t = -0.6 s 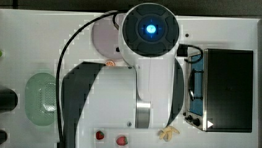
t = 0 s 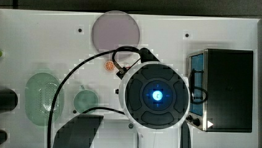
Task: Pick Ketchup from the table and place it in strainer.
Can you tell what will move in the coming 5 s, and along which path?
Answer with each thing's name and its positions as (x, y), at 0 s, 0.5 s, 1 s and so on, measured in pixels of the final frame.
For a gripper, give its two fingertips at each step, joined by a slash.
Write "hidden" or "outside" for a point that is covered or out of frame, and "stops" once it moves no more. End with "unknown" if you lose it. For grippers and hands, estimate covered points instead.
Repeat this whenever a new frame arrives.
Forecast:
red ketchup bottle: (129, 81) (129, 81) (129, 81) (129, 81) (129, 81) (129, 82) (129, 81) hidden hidden (67, 90) (42, 98)
gripper: (148, 101)/(128, 80) (147, 103)/(126, 93) (144, 97)/(123, 97) (141, 89)/(123, 91) (139, 87)/(122, 90) (137, 88)/(124, 90) (137, 87)/(125, 88) (139, 82)/(124, 85) (118, 72)/(101, 75) (69, 90)/(53, 93) (36, 105)/(20, 106)

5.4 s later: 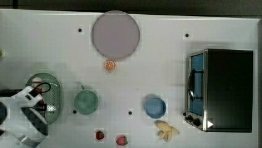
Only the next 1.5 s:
red ketchup bottle: (39, 100) (46, 98) hidden (47, 98)
gripper: (42, 106)/(24, 107) (53, 103)/(33, 102) (58, 74)/(34, 69) (124, 68)/(103, 52)

